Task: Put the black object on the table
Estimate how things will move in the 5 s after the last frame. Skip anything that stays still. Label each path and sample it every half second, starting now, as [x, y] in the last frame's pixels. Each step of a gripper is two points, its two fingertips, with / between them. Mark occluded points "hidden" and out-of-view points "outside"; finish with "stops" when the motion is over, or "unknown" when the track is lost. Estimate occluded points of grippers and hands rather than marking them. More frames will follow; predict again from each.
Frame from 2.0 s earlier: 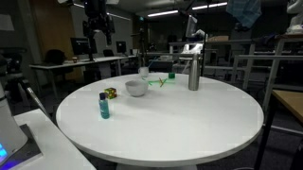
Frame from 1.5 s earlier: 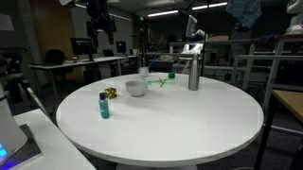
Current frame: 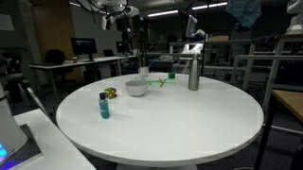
gripper: [133, 51]/[129, 53] [137, 59]/[133, 58] [137, 66]/[134, 63] [136, 73]/[133, 70] [134, 78]/[131, 76] stops

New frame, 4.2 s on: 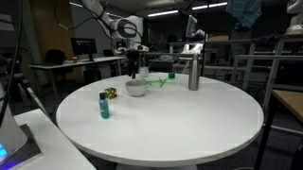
gripper: [134, 79]/[130, 77] [135, 80]/[131, 77] [136, 80]/[133, 77] [139, 80]/[135, 78] [140, 81]/[137, 79] [141, 82]/[139, 79] [140, 84]/[137, 81] [139, 88]/[135, 85] [139, 91]/[135, 88] [139, 92]/[135, 89] [138, 93]/[135, 91]

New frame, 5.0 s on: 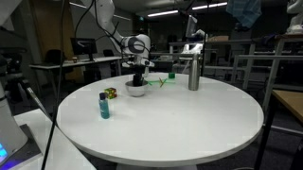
black marker: hidden hidden [138, 85] [137, 80] [136, 75] [135, 72] [134, 74] [133, 77] hidden hidden hidden
gripper: [138, 93]/[135, 91] [137, 93]/[135, 91] [138, 87]/[136, 86] [138, 81]/[136, 80] [137, 74]/[135, 74] [133, 71]/[131, 71] [130, 72]/[128, 72] [132, 77]/[129, 77] [134, 79]/[131, 79] [135, 80]/[131, 80] [136, 85]/[132, 84]

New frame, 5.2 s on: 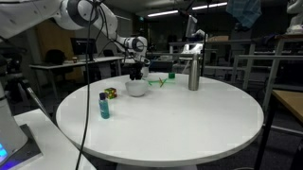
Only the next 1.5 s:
gripper: [136, 86]/[132, 85] [137, 86]/[132, 85] [139, 83]/[132, 81] [140, 69]/[133, 68]

